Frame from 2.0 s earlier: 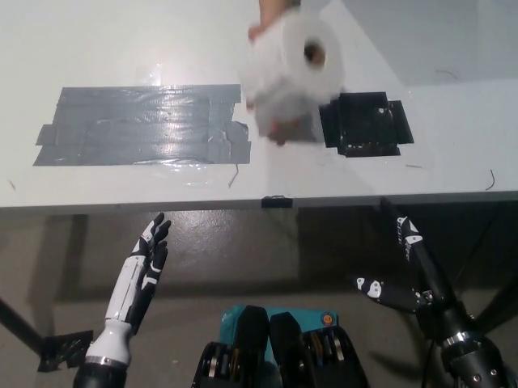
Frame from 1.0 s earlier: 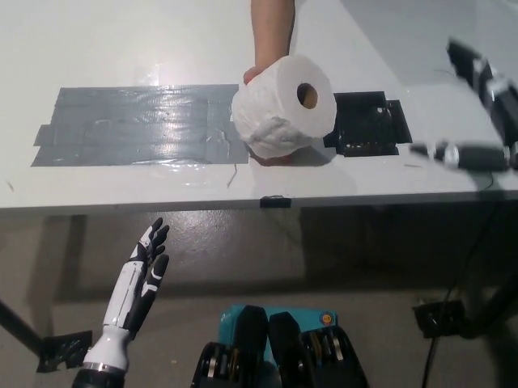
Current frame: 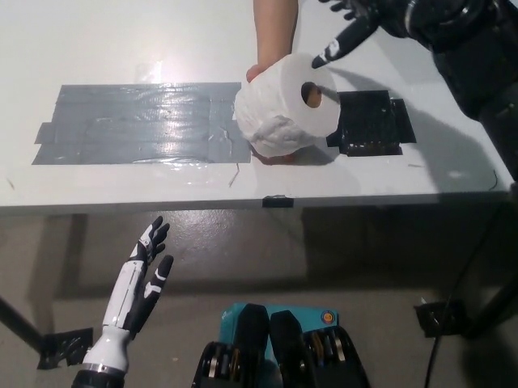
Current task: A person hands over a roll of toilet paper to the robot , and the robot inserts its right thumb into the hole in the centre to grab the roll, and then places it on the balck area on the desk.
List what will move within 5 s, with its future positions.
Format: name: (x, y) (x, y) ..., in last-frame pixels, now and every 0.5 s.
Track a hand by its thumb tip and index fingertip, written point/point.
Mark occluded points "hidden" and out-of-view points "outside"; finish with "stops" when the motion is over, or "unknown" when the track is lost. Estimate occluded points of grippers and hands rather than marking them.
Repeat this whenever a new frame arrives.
white toilet paper roll: (287, 105) (286, 105) (286, 105) (285, 105) (281, 107) (279, 109) (287, 106) (303, 91) (304, 99) (309, 118) (312, 89)
left robot hand: (170, 256)/(161, 217) (173, 258)/(162, 218) (174, 260)/(161, 221) (176, 260)/(161, 222) (177, 261)/(161, 222) (178, 262)/(161, 223) (176, 262)/(161, 224) (177, 264)/(162, 225) (175, 263)/(161, 225) (176, 253)/(163, 214) (176, 249)/(163, 212)
right robot hand: (312, 65)/(316, 0) (307, 72)/(306, 2) (308, 77)/(306, 10) (310, 94)/(309, 27) (307, 108)/(307, 40) (301, 110)/(302, 36) (302, 97)/(299, 14) (312, 79)/(299, 5) (318, 91)/(299, 38) (319, 107)/(317, 73) (333, 84)/(338, 63)
human hand: (248, 78)/(277, 162) (248, 78)/(275, 162) (248, 78)/(275, 162) (247, 79)/(275, 162) (245, 80)/(272, 163) (244, 81)/(272, 164) (248, 80)/(278, 162) (263, 78)/(290, 156) (263, 84)/(291, 165) (271, 87)/(290, 171) (257, 77)/(279, 139)

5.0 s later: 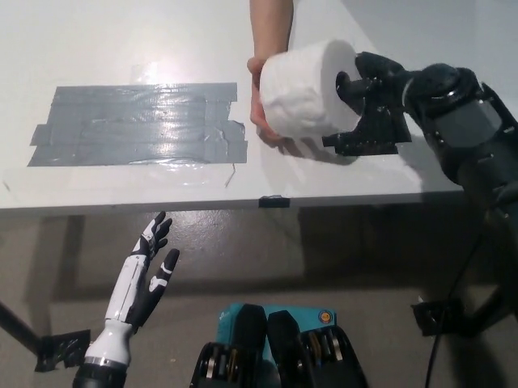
white toilet paper roll: (312, 89) (340, 59) (378, 33) (402, 48) (402, 97) (394, 103) (376, 96) stops
left robot hand: (176, 249)/(163, 212) (175, 251)/(164, 214) (173, 251)/(164, 214) (169, 251)/(164, 215) (164, 255)/(162, 218) (166, 255)/(162, 218) (168, 255)/(162, 218) (166, 253)/(163, 217) (170, 233)/(166, 195) (168, 226)/(168, 190) (169, 221)/(169, 186)
right robot hand: (333, 84)/(338, 63) (361, 71)/(364, 68) (397, 47)/(395, 60) (422, 56)/(430, 64) (417, 97)/(431, 73) (405, 100)/(421, 65) (387, 74)/(392, 41) (388, 14)/(397, 0) outside (388, 59)/(413, 11) (378, 168)/(394, 68)
human hand: (257, 77)/(279, 139) (261, 74)/(301, 141) outside outside outside outside outside outside outside outside outside

